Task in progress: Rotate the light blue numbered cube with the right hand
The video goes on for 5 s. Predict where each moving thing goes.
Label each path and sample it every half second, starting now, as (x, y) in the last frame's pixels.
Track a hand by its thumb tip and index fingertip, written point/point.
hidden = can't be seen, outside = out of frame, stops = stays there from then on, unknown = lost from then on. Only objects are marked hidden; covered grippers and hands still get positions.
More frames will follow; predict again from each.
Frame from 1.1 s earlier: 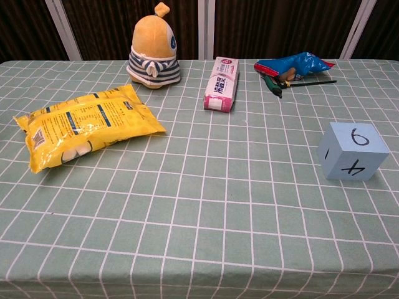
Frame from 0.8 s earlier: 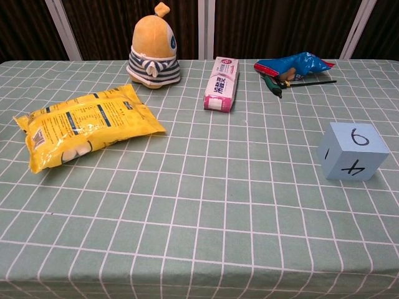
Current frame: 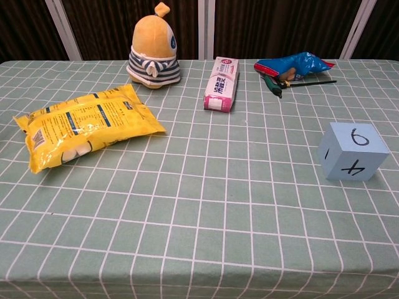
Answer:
light blue numbered cube: (352, 151) (352, 151) (352, 151) (350, 151) (344, 148) (331, 145) (320, 140) (309, 137) (302, 138) (300, 139) (295, 140)
right robot hand: outside outside outside (398, 157)/(379, 134) (398, 149)/(361, 123) (396, 143)/(337, 116) (381, 138)/(312, 111) (366, 137)/(293, 115) (358, 142)/(284, 121) (357, 148)/(281, 128) (355, 149)/(278, 128)

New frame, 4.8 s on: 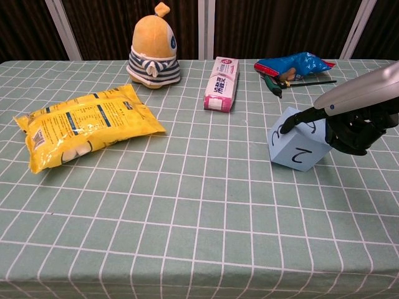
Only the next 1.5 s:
light blue numbered cube: (299, 139) (289, 143) stops
right robot hand: (359, 151)/(282, 131) (349, 145)/(273, 124) outside outside

